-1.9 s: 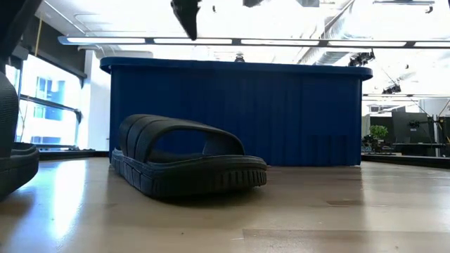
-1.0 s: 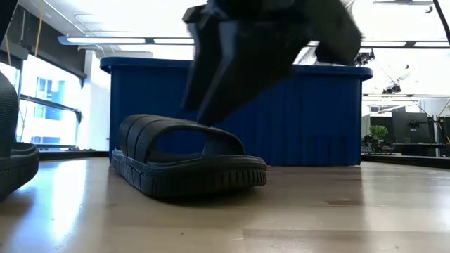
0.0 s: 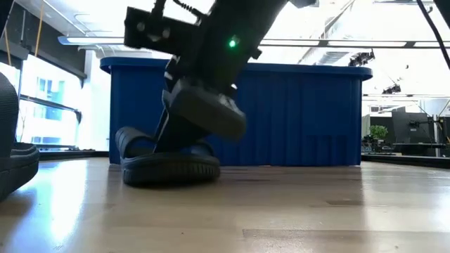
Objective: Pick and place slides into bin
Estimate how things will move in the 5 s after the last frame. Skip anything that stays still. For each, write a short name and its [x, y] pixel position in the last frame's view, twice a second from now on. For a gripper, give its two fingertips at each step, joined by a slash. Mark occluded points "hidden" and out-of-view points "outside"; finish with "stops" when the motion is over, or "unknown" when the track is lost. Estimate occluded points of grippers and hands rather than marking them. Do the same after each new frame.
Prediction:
black slide sandal: [169, 159] [154, 117] [140, 75] [205, 16] [240, 2] [226, 36] [212, 62] hidden hidden hidden hidden
right gripper: [153, 143]/[157, 153] [146, 97]/[151, 106] [139, 51]/[145, 60] outside outside outside [210, 75]/[215, 78] [208, 101]/[215, 106] [207, 82]/[219, 88] [216, 32]/[242, 33] outside

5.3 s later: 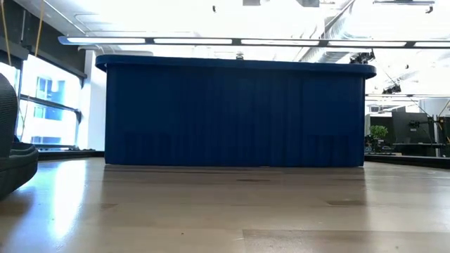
black slide sandal: [10, 144] [10, 144] [10, 144] [10, 144] [10, 144] [10, 144] [10, 144] [10, 144] [15, 144] [25, 130] [183, 55]
left gripper: outside outside outside outside outside outside [4, 81]/[0, 74] [4, 109]/[0, 99] [15, 131]/[0, 119] [29, 125]/[8, 117] [178, 44]/[168, 46]

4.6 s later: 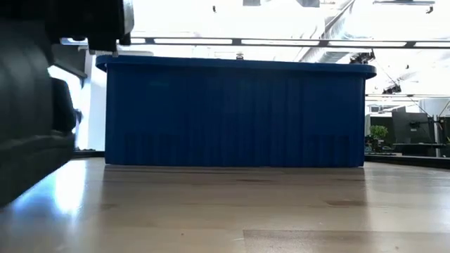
black slide sandal: [27, 126] [221, 37] [250, 14] [269, 13] [278, 38] [286, 64] hidden hidden hidden hidden hidden
left gripper: [32, 123]/[11, 116] [214, 25]/[207, 28] [243, 1]/[239, 4] [252, 0]/[248, 0] [269, 27]/[265, 28] [286, 54]/[282, 56] [283, 91]/[278, 94] [280, 97]/[274, 100] [292, 88]/[260, 105] [309, 39]/[301, 59] outside
right gripper: outside outside outside outside outside outside outside [340, 3]/[330, 0] [340, 6]/[330, 0] [346, 9]/[337, 1] [354, 13]/[345, 2]

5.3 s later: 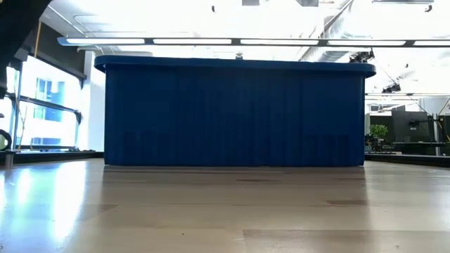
left gripper: outside outside outside outside outside [120, 14]/[114, 4] [108, 9]/[100, 2] [103, 11]/[94, 4] [108, 18]/[100, 9] [114, 26]/[105, 15] [117, 34]/[108, 23]
right gripper: outside outside outside [355, 0]/[362, 0] [354, 0]/[362, 0] [355, 1]/[363, 0] [358, 1]/[366, 0] [358, 5]/[366, 0] [355, 13]/[364, 0] [353, 21]/[362, 0] [350, 44]/[361, 15]

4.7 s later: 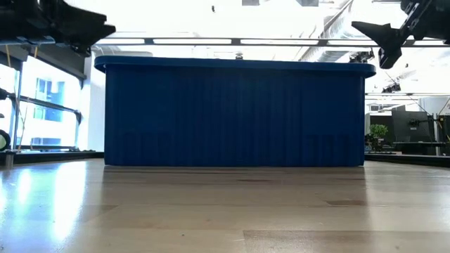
left gripper: [116, 29]/[107, 18] [117, 32]/[107, 21] [115, 21]/[103, 10] [114, 33]/[100, 21] [113, 53]/[96, 40] stops
right gripper: [352, 24]/[361, 0] [350, 52]/[361, 23] [350, 60]/[361, 32] stops

